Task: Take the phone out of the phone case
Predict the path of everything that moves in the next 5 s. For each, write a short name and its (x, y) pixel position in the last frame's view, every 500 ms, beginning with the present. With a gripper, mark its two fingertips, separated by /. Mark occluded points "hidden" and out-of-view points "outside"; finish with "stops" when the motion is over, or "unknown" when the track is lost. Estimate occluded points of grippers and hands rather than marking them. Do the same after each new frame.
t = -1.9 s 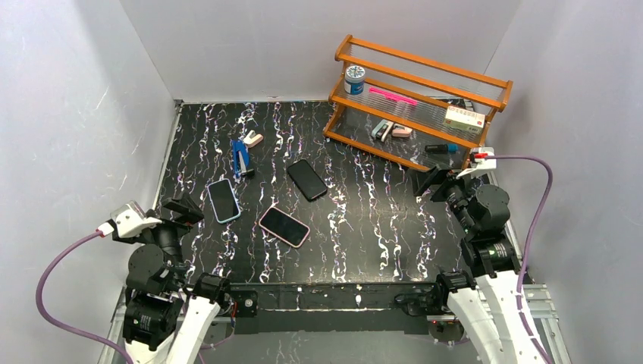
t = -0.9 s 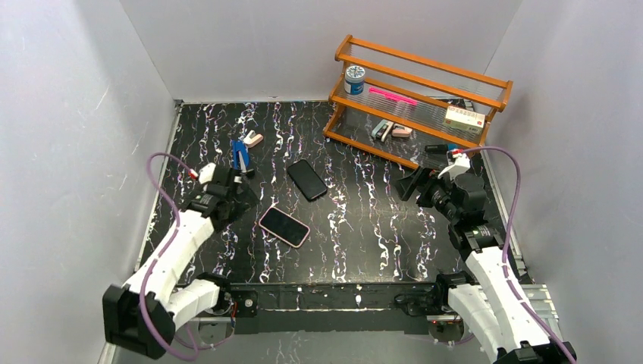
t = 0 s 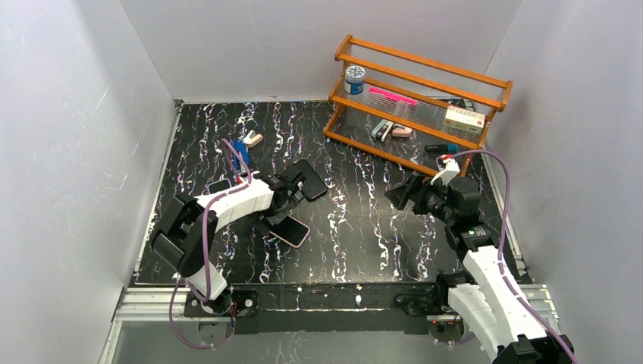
dark smartphone: (284, 227) (284, 227) (284, 229) (289, 229) (296, 225) (300, 218) (312, 195) (318, 191) (317, 191) (313, 184) (308, 177)
pink phone case: (284, 227) (284, 227) (284, 229) (289, 229) (296, 225) (300, 218) (312, 195) (318, 191) (317, 191) (313, 184) (308, 177)
robot's left gripper: (269, 230)/(288, 210) (270, 233)/(287, 212) (271, 232)/(285, 217) (279, 229)/(293, 213) (289, 223)/(302, 207) (288, 218)/(304, 202) (285, 191)/(304, 183) (306, 183)/(318, 180) (317, 180)/(317, 180) (307, 173)/(307, 172) (300, 164)/(300, 163)
robot's right gripper: (387, 192)/(407, 194) (381, 197)/(400, 198) (363, 208)/(379, 206) (332, 228)/(344, 224) (314, 236)/(323, 230) (311, 227)/(312, 227) (327, 205)/(328, 205) (333, 205)/(332, 205) (333, 204)/(332, 203) (332, 199)/(330, 194) (326, 204)/(325, 199)

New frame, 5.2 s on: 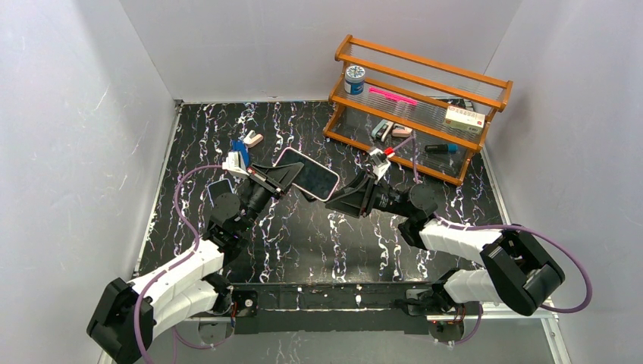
robot's right gripper: (326, 203)/(325, 199) (322, 200)/(322, 199) (320, 200)/(320, 200) (322, 199)/(324, 193) (321, 208)/(321, 197) (318, 203)/(317, 196) (314, 197)/(315, 193) (317, 192)/(319, 189) (334, 198)/(341, 183) (331, 205)/(332, 186) (321, 205)/(319, 190)

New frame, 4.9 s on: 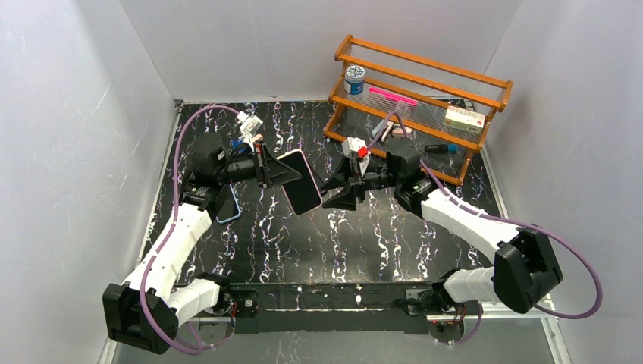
dark smartphone: (298, 182) (297, 183) (296, 187) (293, 190) (292, 192) (292, 193) (294, 193) (297, 195) (302, 198) (303, 192) (301, 185)
pink phone case: (298, 182) (297, 183) (296, 187) (293, 190) (292, 192) (292, 193) (294, 193) (297, 195) (302, 198) (303, 192) (301, 185)
robot's left gripper: (299, 174)/(300, 175) (299, 176)/(300, 177) (301, 181)/(301, 182) (298, 183)/(298, 184) (297, 186)/(298, 186) (297, 186)/(298, 187) (301, 187)/(301, 188) (303, 185)/(303, 185) (307, 193)/(307, 193) (305, 179)/(306, 179) (300, 174)/(300, 174)
robot's right gripper: (322, 205)/(320, 189) (317, 205)/(317, 202) (315, 207)/(315, 207) (324, 222)/(319, 205) (311, 224)/(308, 212) (307, 218)/(306, 214) (308, 215)/(307, 214) (309, 210)/(308, 209) (310, 202)/(309, 194) (328, 203)/(333, 191) (326, 200)/(330, 197)

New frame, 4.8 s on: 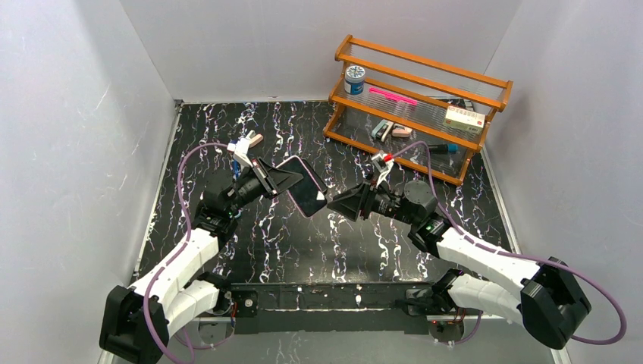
dark smartphone: (301, 186) (299, 182) (299, 180) (303, 181) (311, 185) (314, 179) (318, 172) stops
pink phone case: (301, 186) (299, 182) (299, 180) (303, 181) (311, 185) (314, 179) (318, 172) stops
robot's left gripper: (301, 175)/(301, 175) (297, 171)/(298, 171) (297, 169)/(298, 169) (300, 170)/(300, 169) (312, 175)/(312, 175) (310, 189)/(314, 188) (309, 195)/(315, 194) (312, 196)/(318, 196) (312, 196)/(319, 197) (314, 197)/(320, 199) (317, 197)/(324, 197)
robot's right gripper: (328, 204)/(333, 198) (324, 197)/(328, 196) (323, 197)/(326, 197) (323, 196)/(326, 197) (321, 193)/(323, 194) (326, 185)/(326, 185) (330, 181)/(330, 181) stops

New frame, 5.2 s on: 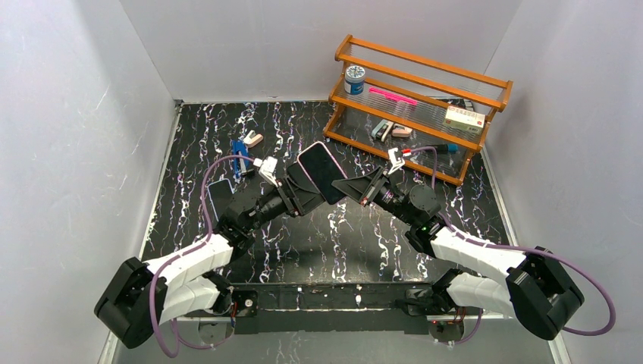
dark smartphone: (323, 173) (330, 175) (342, 183) (356, 192) (379, 194) (374, 199) stops
pink phone case: (323, 173) (330, 175) (331, 171) (323, 166) (348, 196) stops
robot's left gripper: (320, 196)/(326, 195) (327, 188)/(327, 188) (318, 172)/(318, 172) (319, 178)/(320, 178) (341, 203)/(341, 203) (330, 201)/(346, 195) (302, 186)/(327, 175) (293, 182)/(316, 172) (294, 180)/(317, 170) (296, 180)/(297, 179) (288, 193)/(310, 181)
robot's right gripper: (333, 182)/(334, 182) (338, 186)/(338, 187) (343, 204)/(344, 204) (370, 197)/(371, 197) (382, 203)/(383, 203) (374, 204)/(379, 207) (369, 204)/(387, 213) (379, 203)/(402, 209) (381, 200)/(404, 203) (360, 211)/(380, 208) (353, 208)/(373, 205)

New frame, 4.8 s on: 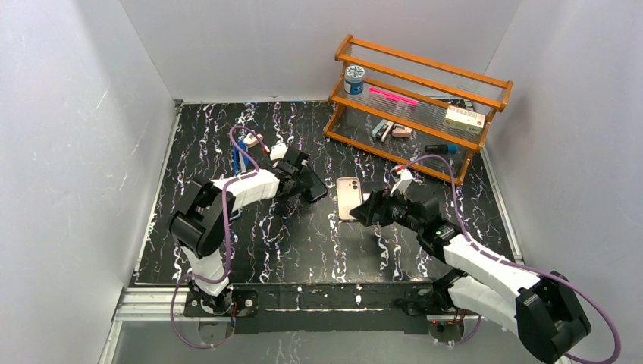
phone with black case: (307, 182) (307, 181) (307, 180) (299, 194) (300, 206) (303, 213) (305, 212) (319, 188) (327, 184) (326, 187) (320, 182)
robot's left gripper: (290, 193)/(307, 184) (296, 182)/(318, 170) (294, 184)/(317, 174) (290, 194)/(308, 186) (293, 208)/(311, 198) (297, 213)/(313, 201) (297, 209)/(312, 196) (286, 183)/(303, 173) (304, 178)/(314, 175) (315, 173)/(317, 172) (316, 173)/(317, 173)
robot's right gripper: (351, 210)/(370, 207) (361, 202)/(383, 199) (363, 205)/(386, 201) (352, 215)/(372, 210) (331, 220)/(347, 219) (313, 216)/(326, 216) (311, 215)/(313, 215) (329, 196)/(330, 196) (338, 196)/(339, 195) (338, 197)/(337, 196) (333, 193)/(332, 192)

